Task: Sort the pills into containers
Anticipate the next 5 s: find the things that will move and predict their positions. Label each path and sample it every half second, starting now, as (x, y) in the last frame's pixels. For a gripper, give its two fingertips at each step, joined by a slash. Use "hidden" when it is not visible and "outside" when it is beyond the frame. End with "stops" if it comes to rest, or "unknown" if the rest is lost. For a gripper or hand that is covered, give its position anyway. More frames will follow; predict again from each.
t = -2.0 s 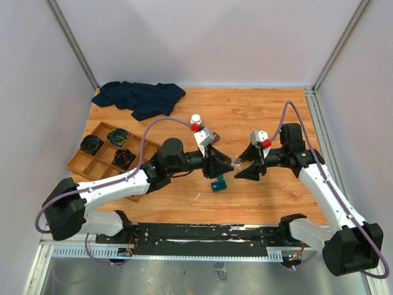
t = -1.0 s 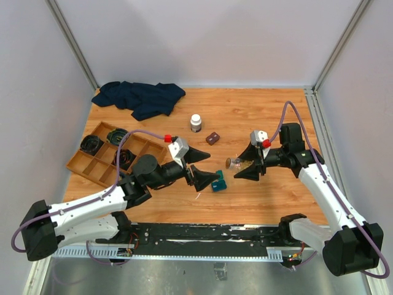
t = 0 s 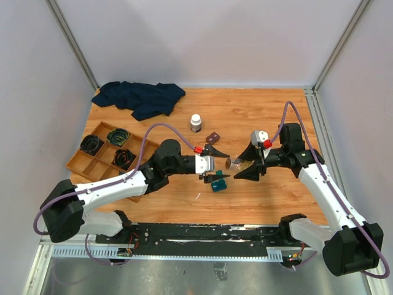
clear glass pill bottle: (242, 165) (242, 165) (242, 164) (243, 164) (243, 164) (243, 164) (243, 164) (243, 163) (244, 161) (243, 155) (259, 101)
small round bottle cap: (228, 163) (228, 163) (229, 163) (229, 162) (229, 161) (228, 160) hidden hidden hidden hidden (181, 143)
robot's left gripper: (229, 157)/(230, 175) (231, 158)/(231, 173) (230, 160)/(232, 171) (229, 161)/(234, 166) (227, 161)/(233, 162) (222, 158)/(228, 156) (186, 146)/(194, 144) (177, 141)/(185, 140) (172, 141)/(188, 139) (180, 138)/(195, 140) (179, 143)/(191, 150)
robot's right gripper: (234, 175)/(233, 163) (234, 175)/(233, 163) (234, 175)/(233, 163) (234, 175)/(233, 163) (234, 175)/(233, 162) (234, 175)/(233, 162) (234, 175)/(233, 162) (235, 174)/(234, 162) (236, 171)/(235, 159) (235, 166)/(235, 154) (246, 105)/(248, 94)

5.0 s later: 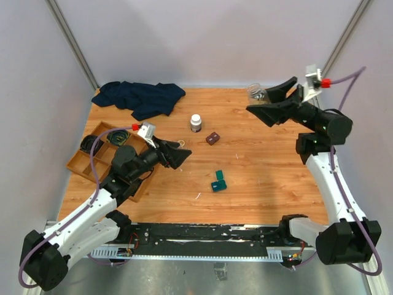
clear glass pill bottle: (260, 97) (297, 78) (261, 124) (241, 160) (237, 176) (237, 177) (235, 180) stops
robot's left gripper: (179, 144)/(191, 150) (183, 147)/(193, 154) (183, 148)/(193, 157) (172, 148)/(185, 159) (167, 148)/(182, 159) stops
robot's right gripper: (249, 103)/(252, 92) (296, 77)/(303, 63) (249, 132)/(253, 120) (235, 170)/(233, 158) (236, 185)/(232, 173) (236, 185)/(233, 174) (235, 189)/(232, 178) stops

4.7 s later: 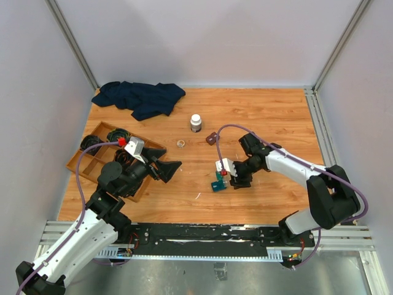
clear glass pill bottle: (232, 180) (232, 180) (231, 181) (231, 181) (231, 181) (230, 181) (230, 180) (230, 180) (230, 180) (230, 173) (231, 160)
robot's left gripper: (166, 150)/(181, 160) (166, 150)/(181, 160) (166, 150)/(181, 160) (166, 150)/(181, 160) (166, 150)/(181, 160) (166, 150)/(181, 160) (166, 150)/(181, 160) (166, 150)/(181, 160) (166, 150)/(181, 160) (166, 150)/(181, 161) (174, 155)/(186, 164)
robot's right gripper: (234, 188)/(231, 177) (234, 188)/(231, 177) (233, 187)/(231, 176) (234, 186)/(231, 175) (234, 186)/(231, 175) (234, 187)/(231, 176) (234, 187)/(231, 176) (234, 187)/(231, 175) (234, 186)/(231, 175) (233, 187)/(231, 176) (232, 180)/(230, 167)

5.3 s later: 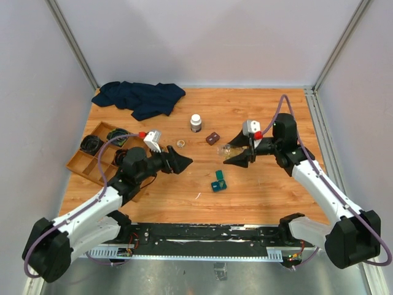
clear glass pill bottle: (232, 151) (236, 145) (238, 144) (238, 144) (238, 145) (239, 146) (240, 146) (237, 152) (234, 158) stops
small round bottle cap: (181, 143) hidden hidden hidden hidden hidden (203, 151) (207, 152) (212, 153) (214, 155) (217, 155)
robot's left gripper: (178, 156)/(192, 159) (175, 144)/(191, 145) (174, 141)/(188, 142) (174, 141)/(185, 142) (176, 141)/(185, 142) (182, 146)/(190, 146) (204, 151)/(204, 153) (212, 152)/(211, 154) (212, 152)/(213, 153) (215, 154)/(215, 156) (217, 154)/(218, 156)
robot's right gripper: (224, 161)/(223, 148) (227, 153)/(228, 142) (228, 153)/(230, 142) (229, 153)/(230, 142) (229, 152)/(231, 142) (231, 154)/(232, 144) (232, 156)/(232, 144) (229, 165)/(228, 153) (227, 168)/(225, 156) (226, 169)/(224, 157) (224, 169)/(223, 157)

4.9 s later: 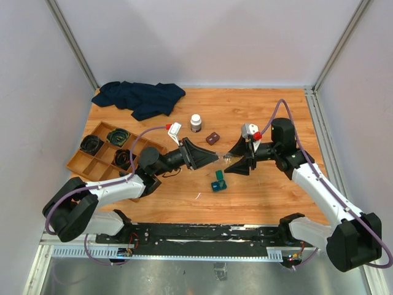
robot's left gripper: (217, 155)/(218, 156) (219, 154)/(221, 155) (219, 154)/(223, 156) (221, 154)/(224, 159) (223, 155)/(224, 164) (222, 155)/(225, 167) (211, 155)/(215, 174) (205, 155)/(206, 167) (207, 153)/(213, 157) (211, 150)/(222, 153) (215, 153)/(224, 156)

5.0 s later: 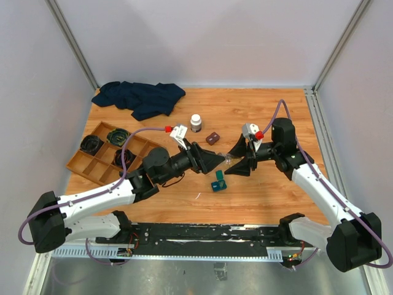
robot's left gripper: (215, 153)/(224, 156) (218, 154)/(226, 157) (221, 155)/(228, 159) (222, 157)/(224, 167) (218, 152)/(224, 171) (205, 155)/(211, 172) (203, 156)/(207, 162) (209, 151)/(219, 155) (216, 153)/(227, 156) (220, 156)/(226, 158) (222, 157)/(227, 165)

